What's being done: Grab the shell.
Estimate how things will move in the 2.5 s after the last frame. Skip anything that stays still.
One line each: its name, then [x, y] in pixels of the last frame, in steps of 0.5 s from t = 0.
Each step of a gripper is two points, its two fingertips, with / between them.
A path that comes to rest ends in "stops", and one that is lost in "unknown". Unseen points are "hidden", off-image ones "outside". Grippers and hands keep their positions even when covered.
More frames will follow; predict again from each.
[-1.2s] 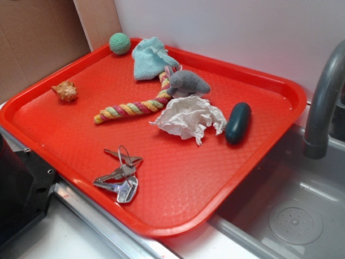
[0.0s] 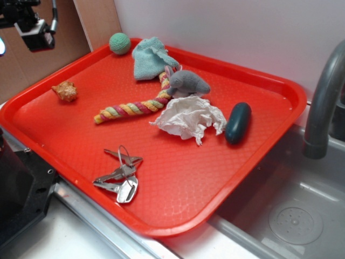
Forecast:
orange-brown seashell: [65, 91] [65, 91] [65, 91] [60, 67] [55, 43] [51, 18]
robot's right gripper: [9, 62]/[49, 57] [9, 60]/[49, 55] [58, 92]/[93, 81] [67, 106]/[94, 98] [58, 85]/[85, 83] [34, 37]/[54, 41]

